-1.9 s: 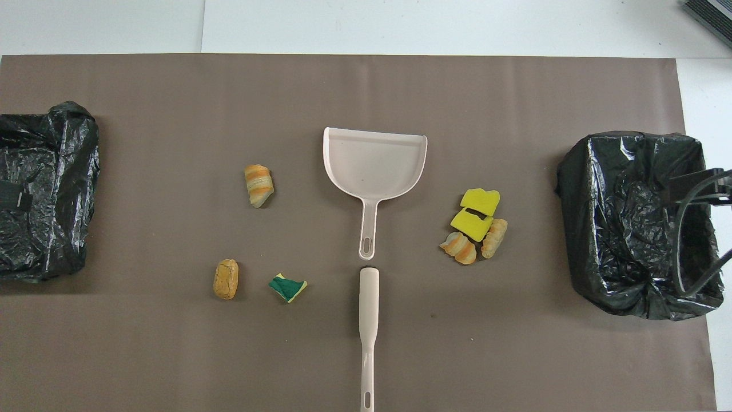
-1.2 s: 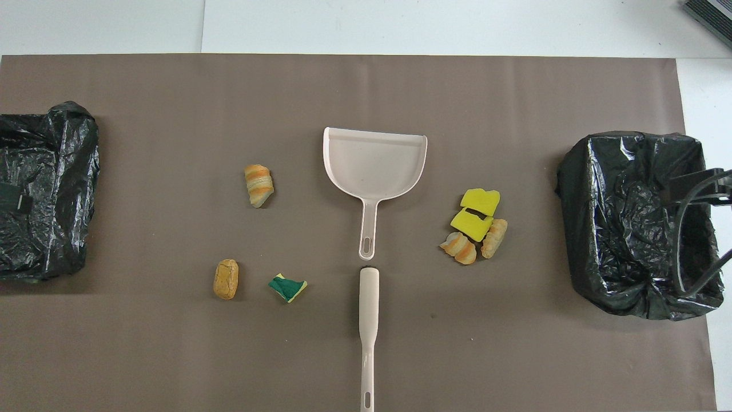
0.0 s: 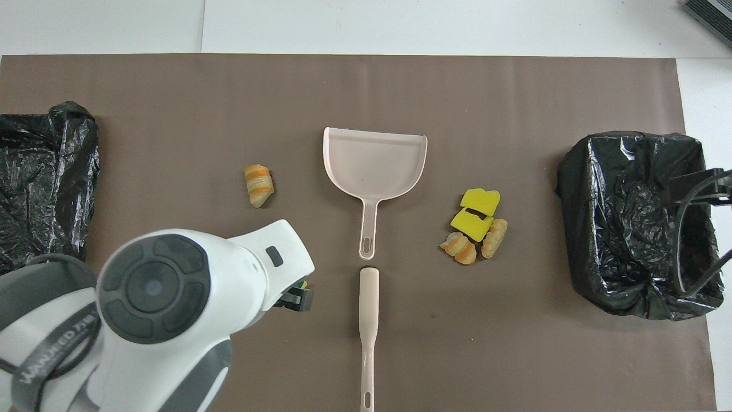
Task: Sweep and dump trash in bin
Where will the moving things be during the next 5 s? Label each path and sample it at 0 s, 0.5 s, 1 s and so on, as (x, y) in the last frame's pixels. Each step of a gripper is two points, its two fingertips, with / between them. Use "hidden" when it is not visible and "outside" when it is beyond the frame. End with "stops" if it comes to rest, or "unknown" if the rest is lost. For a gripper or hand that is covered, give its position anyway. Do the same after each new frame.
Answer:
beige hand brush: (368, 339) (368, 339) (368, 339) (368, 339) (365, 335) (322, 331) (247, 289) (206, 219) (211, 162) (211, 109) (214, 90)
brown bread roll: hidden (226, 279) (226, 279) (226, 279) (226, 279) (226, 279) hidden (192, 285) stops
green and yellow sponge piece: (288, 287) (288, 287) (288, 287) (288, 287) (288, 287) (288, 287) hidden hidden (258, 118) stops
robot's left gripper: (294, 293)/(238, 280) (363, 349)/(315, 335) (381, 368)/(337, 357) (383, 376)/(345, 364) (366, 365)/(353, 362) (325, 366)/(312, 363) (250, 317)/(237, 316) (201, 241)/(188, 240) (203, 192)/(192, 187) (193, 133)/(184, 124) (197, 105)/(191, 95)
robot's right gripper: (731, 203)/(666, 199) (731, 203)/(666, 199) (731, 203)/(666, 199) (731, 203)/(666, 199) (731, 203)/(666, 199) (730, 203)/(664, 199) (647, 203)/(584, 200) (502, 203)/(449, 202) (420, 227)/(374, 224) (400, 230)/(356, 227) (395, 235)/(353, 232)

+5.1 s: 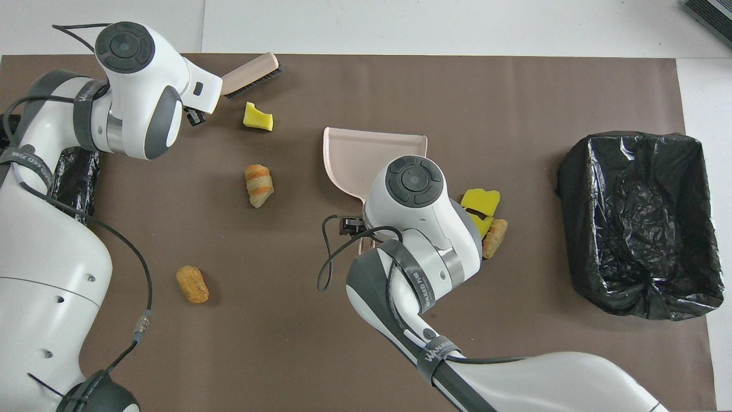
beige dustpan: (373, 175) (369, 174) (365, 158) (372, 161) (383, 202) (390, 247) (385, 248) (376, 247) (367, 243) stops
beige hand brush: (214, 88) (212, 116) (204, 166) (186, 212) (155, 241) (138, 306) (162, 315) (198, 294) (230, 258) (281, 264) (331, 274)
striped croissant piece: (260, 185) (260, 185) (261, 208) (262, 242) (262, 245) (262, 245) (262, 245) (264, 245) (280, 247) (323, 261) (363, 269)
brown bread roll: (192, 285) (192, 285) (192, 285) (192, 285) (192, 285) (192, 285) (194, 285) (216, 269) (251, 235) (307, 236) (367, 240)
green and yellow sponge piece: (258, 118) (262, 132) (258, 176) (249, 210) (244, 207) (244, 207) (244, 207) (244, 207) (255, 205) (304, 201) (365, 209)
robot's left gripper: (197, 105)/(191, 95) (193, 118)/(190, 106) (181, 179)/(179, 167) (156, 229)/(153, 217) (142, 271)/(129, 264) (145, 333)/(129, 335) (184, 339)/(170, 346) (227, 312)/(216, 320) (241, 280)/(229, 284) (280, 291)/(267, 289) (341, 301)/(328, 297)
robot's right gripper: (394, 235)/(354, 233) (379, 236)/(365, 235) (391, 219)/(376, 222) (426, 206)/(415, 217) (457, 217)/(453, 232) (456, 243)/(455, 259) (451, 242)/(450, 258) (443, 248)/(441, 263) (434, 247)/(432, 262) stops

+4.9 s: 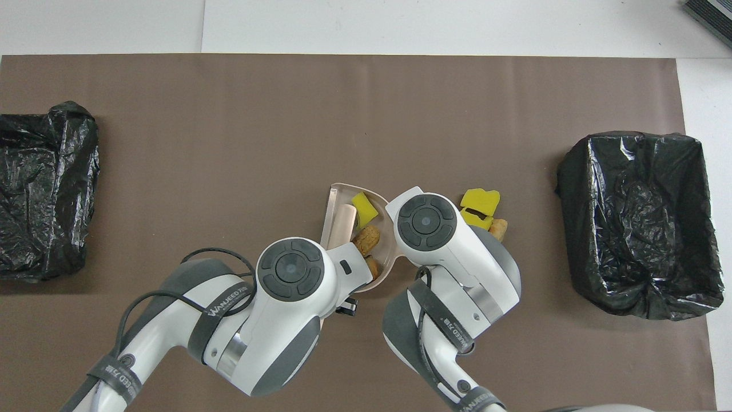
beige dustpan: (367, 243) (367, 243) (366, 240) (390, 216) (427, 185) (505, 152) (620, 149) (711, 181) (729, 205) (721, 224) (730, 210)
beige hand brush: (335, 274) (314, 274) (281, 298) (308, 335) (330, 365) (335, 377) stops
striped croissant piece: (364, 269) (360, 268) (358, 267) (380, 245) (413, 219) (485, 188) (595, 185) (689, 214) (705, 238) (660, 267) (672, 264)
brown bread roll: (366, 240) (369, 240) (369, 238) (394, 215) (432, 188) (509, 157) (621, 156) (712, 185) (715, 208) (636, 225) (634, 221)
green and yellow sponge piece: (365, 208) (368, 209) (367, 207) (395, 183) (435, 154) (514, 122) (626, 121) (713, 146) (716, 171) (668, 205) (669, 211)
robot's left gripper: (331, 303)/(319, 300) (317, 301)/(304, 299) (289, 324)/(275, 325) (314, 361)/(301, 363) (343, 402)/(330, 404) (345, 409)/(332, 410) (355, 402)/(324, 405) (331, 320)/(280, 319) (227, 239)/(167, 234) (100, 215)/(25, 207) (75, 201)/outside
robot's right gripper: (434, 247)/(432, 262) (434, 247)/(432, 262) (434, 245)/(432, 260) (446, 233)/(442, 247) (502, 210)/(497, 225) (595, 184)/(588, 199) (706, 193)/(700, 208) outside outside outside outside

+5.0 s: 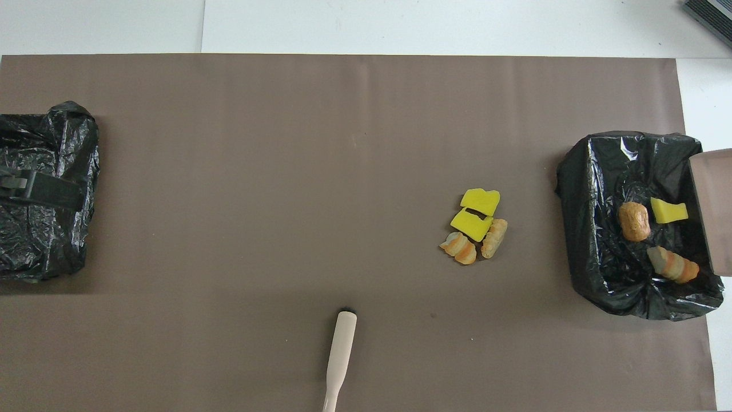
beige dustpan: (730, 212) (727, 179) (621, 133) (506, 132) (395, 157) (331, 179) stops
robot's left gripper: (75, 202)/(0, 194) (56, 197)/outside (45, 195)/outside (45, 194)/outside (45, 194)/outside (45, 194)/outside (45, 194)/outside (45, 194)/outside (45, 194)/outside (45, 194)/outside (59, 214)/outside
robot's right gripper: outside outside (702, 189)/(683, 200) (524, 205)/(506, 208) (398, 224)/(381, 223) (331, 240)/(317, 239) (331, 235)/(317, 234) (356, 226)/(319, 221) (409, 267)/(356, 258) (389, 374)/(338, 361) (364, 402)/(319, 388)

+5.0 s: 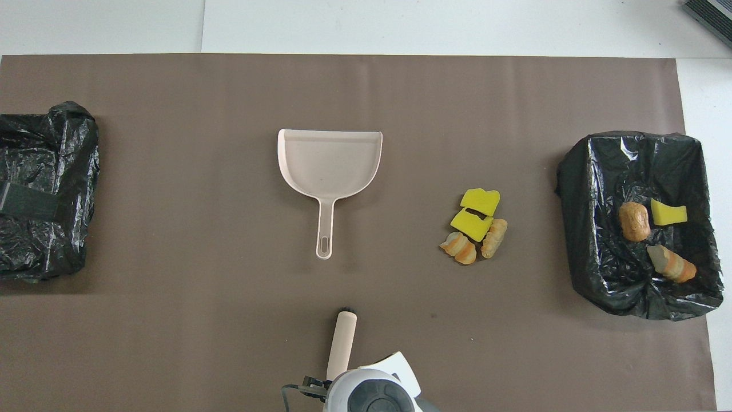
beige dustpan: (329, 176) (329, 176) (329, 176) (329, 176) (329, 176) (330, 176) (332, 173) (314, 169) (306, 188) (324, 231) (323, 255)
beige hand brush: (335, 381) (335, 381) (335, 381) (346, 374) (388, 354) (471, 315) (523, 271) (531, 260) (509, 262) (468, 262) (481, 260)
yellow notched sponge piece: (480, 201) (480, 201) (480, 201) (480, 201) (480, 201) (480, 201) (480, 201) (481, 201) (469, 195) (458, 186) (456, 187)
yellow sponge piece: (471, 223) (471, 223) (471, 223) (471, 223) (471, 223) (471, 223) (471, 223) (470, 222) (456, 226) (415, 248) (404, 254)
small striped croissant piece: (459, 247) (459, 247) (459, 247) (459, 247) (459, 247) (459, 247) (459, 247) (459, 247) (452, 253) (428, 271) (421, 277)
tan bread chunk: (494, 238) (494, 238) (494, 238) (494, 238) (494, 238) (494, 238) (494, 238) (492, 238) (480, 242) (442, 248) (433, 250)
robot's left gripper: (57, 213)/outside (96, 217)/(22, 203) (247, 205)/(187, 191) (326, 205)/(278, 195) (339, 209)/(297, 202) (339, 214)/(299, 205) (327, 212)/(311, 207) (293, 201)/(282, 192) (261, 205)/(257, 191) (282, 234)/(282, 219) (276, 261)/(277, 246)
robot's right gripper: (365, 403)/(320, 389) outside/(306, 400) outside outside (388, 408)/(375, 404) (482, 348)/(468, 347) (547, 300)/(533, 302) (554, 287)/(541, 292) (531, 290)/(519, 294) (475, 294)/(464, 297) (500, 286)/(488, 289)

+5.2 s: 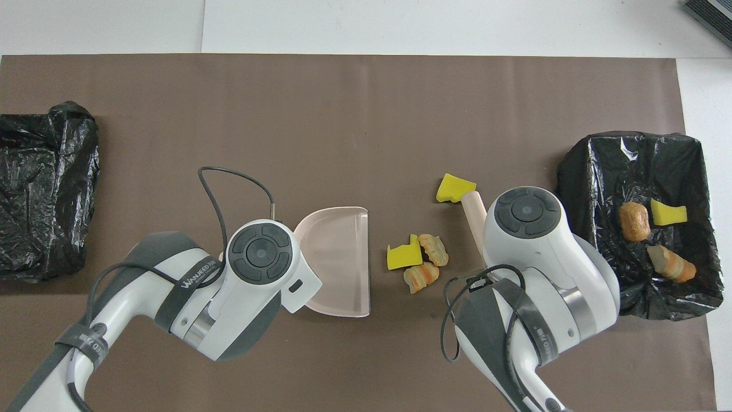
beige dustpan: (320, 262) (316, 268) (313, 270) (313, 270) (313, 270) (304, 273) (289, 280) (286, 274) (290, 264) (295, 244) (302, 228)
beige hand brush: (493, 259) (457, 273) (396, 278) (407, 286) (449, 299) (407, 311) (359, 309) (350, 306) (352, 295) (462, 266) (538, 216)
yellow notched sponge piece: (455, 188) (453, 192) (450, 203) stops
yellow sponge piece: (404, 254) (398, 254) (352, 250) (325, 249) (317, 256) (309, 258) (295, 262) (293, 256) (296, 247) (295, 226) (300, 215)
small striped croissant piece: (421, 277) (421, 277) hidden hidden (401, 291) (383, 292) (332, 294) (324, 290) (317, 279) (325, 258) (329, 243)
tan bread chunk: (433, 250) (426, 249) (376, 246) (353, 244) (346, 244) (337, 249) (322, 255) (319, 249) (323, 237) (319, 216) (321, 201)
robot's left gripper: (275, 266)/(276, 251) (273, 273)/(273, 258) (273, 278)/(273, 263) (272, 278)/(272, 263) (272, 278)/(272, 263) (257, 277)/(258, 262) (242, 287)/(243, 272) (242, 285)/(242, 270) (248, 276)/(247, 261) (245, 258)/(243, 243) (252, 243)/(250, 229)
robot's right gripper: (508, 289)/(496, 292) (469, 305)/(457, 307) (399, 309)/(387, 309) (387, 309)/(375, 307) (465, 335)/(452, 335) (407, 344)/(395, 344) (357, 341)/(345, 339) (345, 340)/(334, 337) (346, 332)/(335, 330) (468, 303)/(456, 303) (556, 235)/(543, 239)

